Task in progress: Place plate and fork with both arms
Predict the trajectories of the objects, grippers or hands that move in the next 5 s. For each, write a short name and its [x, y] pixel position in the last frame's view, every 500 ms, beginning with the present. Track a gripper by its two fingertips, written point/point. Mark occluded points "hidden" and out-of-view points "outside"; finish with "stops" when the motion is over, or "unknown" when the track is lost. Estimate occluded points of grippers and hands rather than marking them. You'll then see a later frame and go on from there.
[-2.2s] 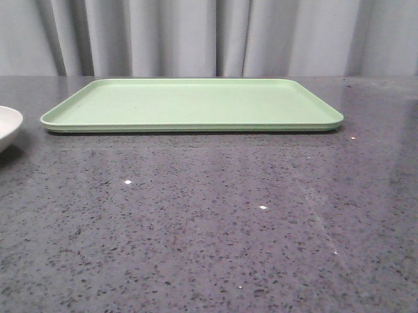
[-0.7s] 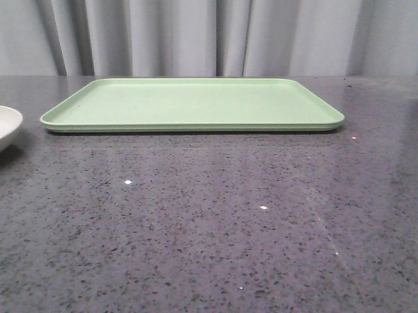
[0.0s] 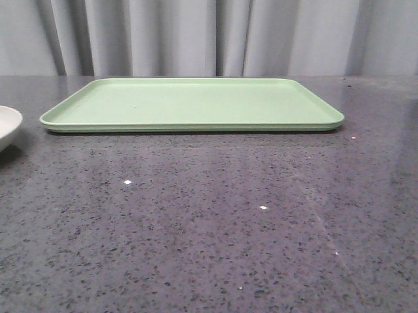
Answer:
pale pink plate: [9, 128] [9, 128] [9, 128] [9, 128] [9, 128] [9, 128] [9, 128] [9, 128] [16, 120] [24, 111] [38, 67]

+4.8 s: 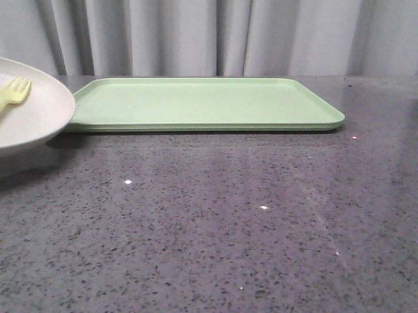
pale pink plate: [29, 106] [79, 47] [168, 42] [193, 73] [191, 91] [192, 96] stops
yellow fork: [12, 95] [75, 52] [193, 48] [212, 77] [210, 93] stops
light blue spoon: hidden [53, 32] [168, 43] [190, 73] [187, 90] [186, 93] stops
robot's left gripper: outside outside [89, 22]/[90, 20] [127, 57]/[128, 56] [125, 77]/[127, 76] [118, 80]/[135, 69] [92, 41]/[112, 32] [17, 11]/[42, 3] outside outside outside
robot's right gripper: outside outside outside outside outside outside outside outside outside outside [216, 38]/[248, 40]

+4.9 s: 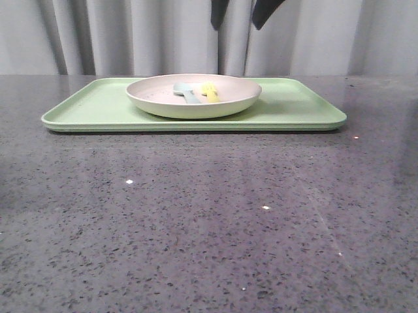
yellow fork: [211, 95] [213, 95] [216, 87] [221, 74] [226, 61] [268, 46] [297, 54] [293, 82] [300, 100] [303, 98] [303, 98]
robot's right gripper: [222, 20]/[255, 22] [210, 88]/[241, 88] [209, 99]/[238, 99] [219, 101]/[225, 101] [221, 79]/[227, 79] [274, 39]/[280, 39] [301, 68]/[307, 68] [292, 88]/[298, 88] [284, 87]/[306, 89] [283, 76]/[308, 78] [291, 28]/[317, 33]

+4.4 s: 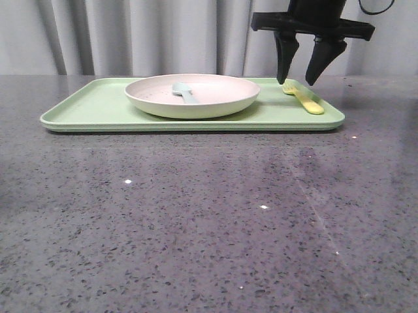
robot's right gripper: [283, 80]/[307, 83] [288, 42]/[313, 46] outside outside outside outside outside outside stops

